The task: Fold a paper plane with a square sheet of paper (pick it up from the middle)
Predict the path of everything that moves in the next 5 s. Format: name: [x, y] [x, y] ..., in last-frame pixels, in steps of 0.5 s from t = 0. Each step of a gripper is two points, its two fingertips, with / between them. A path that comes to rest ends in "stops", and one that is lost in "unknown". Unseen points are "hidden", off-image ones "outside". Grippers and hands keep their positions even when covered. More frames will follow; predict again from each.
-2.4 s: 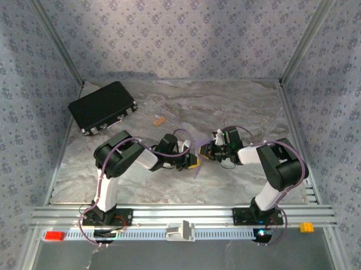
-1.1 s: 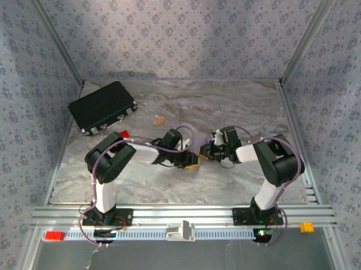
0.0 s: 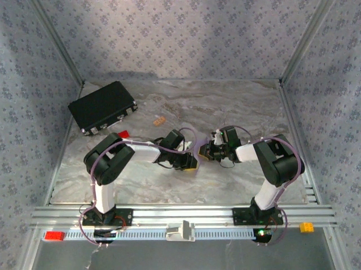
robot's left gripper: [194, 169]/[197, 168] [194, 171]/[195, 171] [192, 173]/[196, 173] [193, 173]/[195, 173] [194, 174]/[194, 174] [193, 173]/[193, 173] [194, 165]/[195, 165] [194, 167]/[195, 167] [203, 167]/[203, 167] [202, 165]/[202, 165] [197, 169]/[197, 169]

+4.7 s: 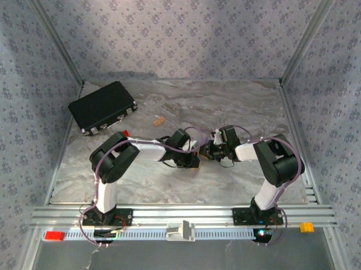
robot's left gripper: [199, 168]/[199, 167] [194, 172]/[194, 172] [201, 160]/[201, 160] [196, 163]/[196, 163] [196, 164]/[196, 164] [196, 164]/[196, 164] [196, 164]/[196, 164] [196, 164]/[196, 164] [196, 164]/[196, 164] [196, 164]/[196, 164] [202, 163]/[202, 163]
robot's right gripper: [198, 153]/[199, 154] [198, 153]/[199, 154] [198, 153]/[199, 154] [198, 153]/[199, 153] [202, 148]/[203, 148] [199, 150]/[200, 151] [206, 141]/[207, 142] [208, 132]/[209, 133] [196, 149]/[197, 149] [198, 152]/[198, 152] [198, 152]/[198, 152]

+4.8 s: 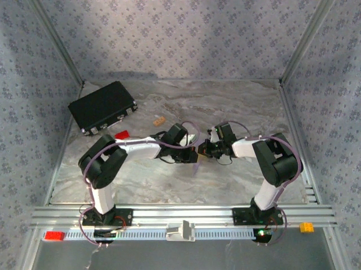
robot's left gripper: [198, 162]/[198, 162] [202, 168]/[202, 168] [198, 173]/[198, 173] [196, 173]/[196, 173] [190, 178]/[190, 178] [197, 166]/[197, 166] [198, 169]/[198, 169] [192, 173]/[192, 173] [200, 162]/[200, 162] [197, 165]/[197, 165] [197, 165]/[197, 165]

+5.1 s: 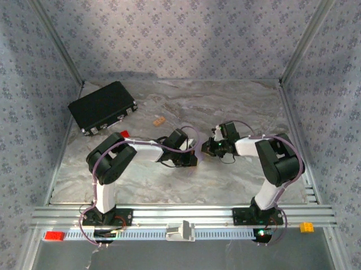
purple folded paper: [196, 148] [196, 148] [197, 151] [197, 151] [197, 151] [197, 151] [196, 150] [193, 149] [189, 149] [186, 150] [184, 150]
robot's left gripper: [197, 165]/[197, 165] [197, 166]/[197, 166] [194, 156]/[197, 156] [189, 159]/[192, 159] [190, 161]/[192, 161] [192, 163]/[194, 163] [194, 164]/[194, 164] [190, 152]/[190, 152] [182, 155]/[182, 155] [181, 157]/[181, 157] [180, 161]/[182, 161]
robot's right gripper: [202, 150]/[202, 150] [215, 136]/[216, 137] [211, 153]/[215, 156] [206, 161]/[210, 164] [202, 162]/[206, 164] [200, 163]/[204, 165] [200, 163]/[203, 165] [204, 155]/[208, 157] [199, 152]/[203, 155] [188, 150]/[192, 153] [189, 156]/[190, 156]

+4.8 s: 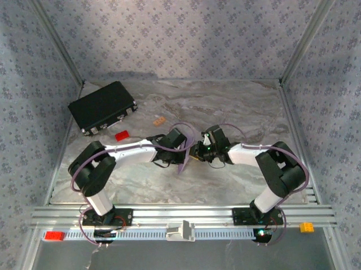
robot's right gripper: [189, 154]/[190, 155] [190, 156]/[190, 156] [189, 156]/[190, 156] [190, 156]/[191, 156] [190, 155]/[193, 157] [202, 153]/[206, 156] [204, 156]/[209, 159] stops

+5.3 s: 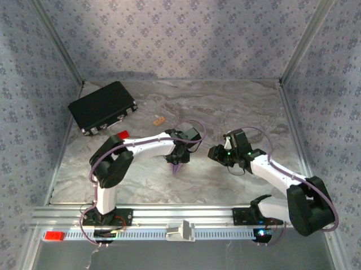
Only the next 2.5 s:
robot's left gripper: [173, 159]/[182, 159] [165, 150]/[175, 149] [107, 135]/[128, 129] [90, 137]/[111, 132] [101, 130]/[120, 128] [99, 132]/[119, 130]
robot's right gripper: [209, 155]/[213, 157] [227, 141]/[236, 144] [251, 135]/[268, 139] [244, 130]/[259, 131] [241, 129]/[260, 130] [241, 130]/[260, 130]

